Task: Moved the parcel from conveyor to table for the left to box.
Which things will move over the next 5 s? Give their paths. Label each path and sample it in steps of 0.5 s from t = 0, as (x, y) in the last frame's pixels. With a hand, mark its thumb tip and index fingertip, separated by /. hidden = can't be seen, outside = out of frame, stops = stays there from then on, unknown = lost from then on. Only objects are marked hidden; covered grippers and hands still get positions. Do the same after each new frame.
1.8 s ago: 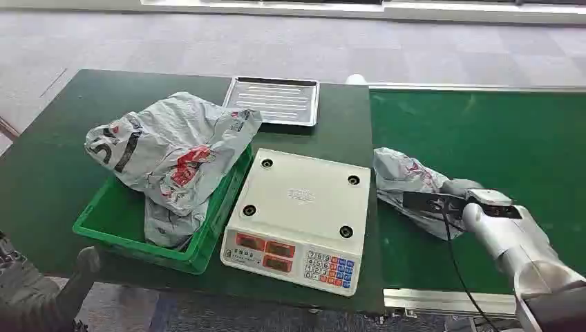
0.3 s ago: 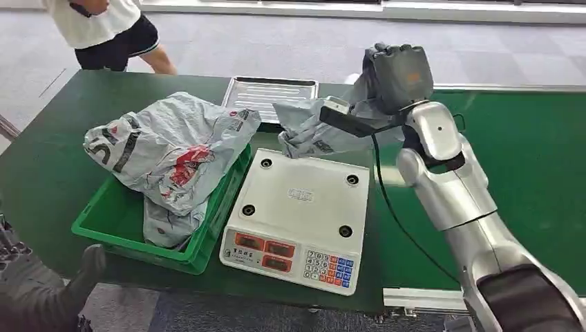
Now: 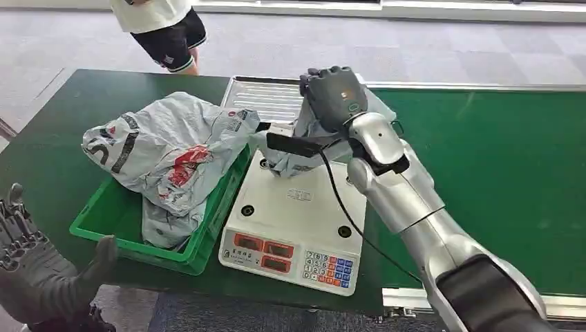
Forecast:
small grey plastic parcel: (322, 133) (341, 187) (329, 188) stops
black smartphone: (131, 0) (210, 15) (224, 18) (235, 22) (246, 25) (257, 28) stops
left robot hand: (108, 239)/(16, 186) (126, 233)/(45, 180) (148, 241)/(78, 187) (185, 232)/(144, 181) (221, 222)/(210, 175) (257, 213)/(277, 169) (257, 203)/(276, 162) (233, 159)/(231, 107) (225, 150)/(220, 98) (235, 161)/(241, 111) (239, 166)/(248, 118)
right robot hand: (307, 106)/(304, 79) (255, 188)/(226, 139) (244, 110)/(271, 12) (287, 112)/(351, 27) (330, 114)/(431, 41) (373, 116)/(511, 56) (377, 123)/(511, 74) (379, 127)/(509, 80) (377, 127)/(505, 80) (372, 124)/(499, 70) (368, 121)/(493, 66)
human hand on the left: (149, 0)/(142, 4) (227, 27)/(217, 34) (225, 30)/(224, 39) (236, 34)/(236, 42) (247, 37)/(247, 46) (257, 40)/(258, 49) stops
human hand on the right: outside (277, 25)/(283, 31) (317, 43)/(317, 54) (313, 53)/(314, 66) (310, 63)/(311, 77) (307, 72)/(308, 89) (306, 74)/(307, 91) (305, 70)/(307, 88) stops

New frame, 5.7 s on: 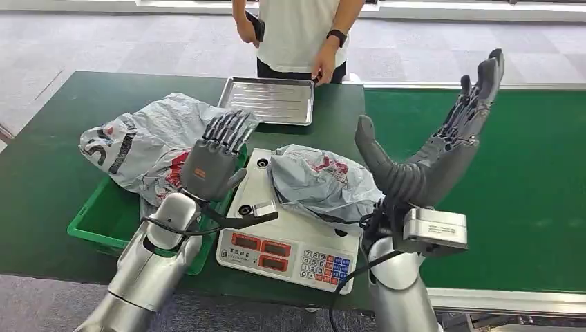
black smartphone: (255, 27) (255, 27) (255, 28) (257, 37) (259, 47) (257, 51) stops
left robot hand: (244, 172)/(250, 126) (246, 173)/(255, 128) (247, 173)/(259, 127) (252, 172)/(266, 126) (256, 171)/(274, 124) (259, 171)/(278, 124) (263, 172)/(283, 127) (266, 172)/(285, 128) (267, 174)/(288, 129) (270, 177)/(293, 132) (273, 179)/(298, 134)
right robot hand: (363, 117)/(484, 62) (363, 116)/(483, 62) (365, 116)/(485, 63) (368, 116)/(489, 64) (371, 115)/(493, 65) stops
human hand on the left: (256, 39)/(257, 47) (256, 39)/(257, 47) (256, 39)/(258, 48) (259, 54)/(258, 64) (262, 68)/(258, 81) (261, 73)/(256, 87) stops
human hand on the right: (313, 78)/(318, 85) (312, 80)/(316, 84) (315, 78)/(317, 83) (311, 71)/(314, 75) (307, 63)/(311, 67) (306, 61)/(309, 64) (383, 45)/(405, 50) (352, 52)/(366, 67) (299, 65)/(299, 85) (301, 67)/(301, 86) (304, 68)/(302, 87)

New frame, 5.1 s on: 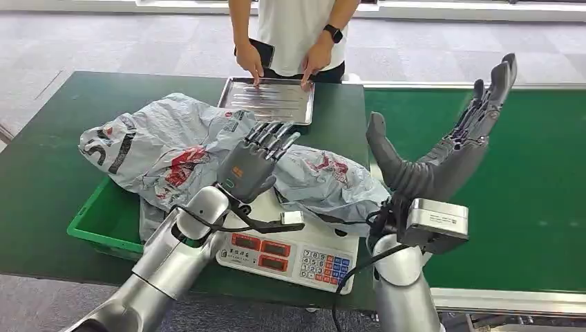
left robot hand: (274, 180)/(299, 135) (274, 180)/(299, 135) (284, 197)/(315, 157) (287, 201)/(321, 162) (289, 202)/(324, 165) (290, 206)/(325, 170) (292, 207)/(317, 179) (293, 200)/(304, 186) (291, 192)/(301, 178) (289, 190)/(299, 174) (288, 187)/(297, 170)
right robot hand: (375, 115)/(497, 67) (375, 115)/(497, 67) (377, 114)/(500, 67) (382, 113)/(505, 71) (385, 113)/(509, 72) (385, 113)/(508, 72) (384, 114)/(507, 73) (382, 117)/(505, 76) (383, 119)/(504, 79) (384, 120)/(507, 80) (386, 120)/(509, 81)

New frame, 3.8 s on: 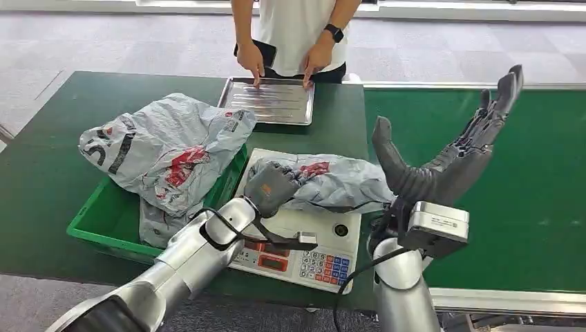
small grey plastic parcel: (324, 182) (323, 179) (323, 177) (315, 169) (277, 136) (240, 113) (220, 106) (212, 108) (209, 111) (207, 112) (201, 112)
large grey printed parcel: (168, 150) (168, 150) (168, 150) (167, 150) (161, 149) (154, 147) stops
black smartphone: (258, 52) (258, 52) (258, 52) (257, 52) (256, 52) (256, 52) (256, 52) (256, 52) (256, 52) (246, 51) (228, 51)
left robot hand: (291, 194)/(301, 180) (290, 191)/(299, 176) (288, 188)/(298, 172) (279, 180)/(286, 163) (239, 148)/(237, 128) (198, 128)/(190, 105) (177, 124)/(168, 98) (172, 125)/(163, 100) (174, 127)/(164, 103) (174, 127)/(164, 105) (169, 127)/(158, 105)
right robot hand: (382, 119)/(504, 79) (384, 120)/(506, 80) (385, 120)/(508, 81) (386, 120)/(509, 81) (384, 121)/(508, 78) (384, 120)/(511, 75) stops
human hand on the left: (263, 74)/(257, 88) (262, 74)/(257, 88) (262, 74)/(257, 87) (262, 73)/(257, 87) (260, 74)/(255, 87) (258, 69)/(253, 82) (256, 67)/(252, 79) (257, 69)/(253, 82) (259, 70)/(253, 83) (246, 69)/(239, 82) (222, 66)/(215, 78)
human hand on the right: (304, 70)/(305, 88) (302, 67)/(304, 85) (300, 65)/(302, 82) (297, 62)/(300, 80) (296, 62)/(298, 78) (296, 61)/(298, 77) (296, 61)/(298, 76) (298, 64)/(301, 82) (300, 66)/(302, 86) (302, 71)/(306, 90) (313, 78)/(320, 92)

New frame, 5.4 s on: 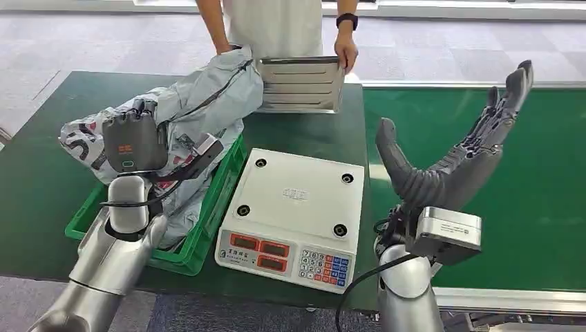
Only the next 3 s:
small grey plastic parcel: (198, 110) (192, 115) (188, 118) (185, 119) (185, 119) (181, 121) (177, 123)
ribbed steel tray: (290, 85) (303, 146) (296, 192) stops
black smartphone: (234, 51) (269, 72) (291, 94) (282, 103) (283, 102) (276, 104) (270, 107)
left robot hand: (166, 127)/(154, 105) (163, 131)/(151, 110) (160, 137)/(148, 116) (157, 138)/(144, 120) (156, 138)/(143, 121) (153, 138)/(120, 107) (150, 138)/(98, 93)
human hand on the left: (233, 57)/(231, 71) (264, 89)/(260, 109) (281, 119)/(273, 140) (273, 128)/(269, 148) (272, 126)/(266, 146) stops
human hand on the right: (342, 64)/(346, 73) (370, 118)/(373, 131) (367, 175)/(371, 188) (363, 173)/(368, 185) (363, 175)/(368, 188) (360, 176)/(368, 189) (357, 177)/(367, 190)

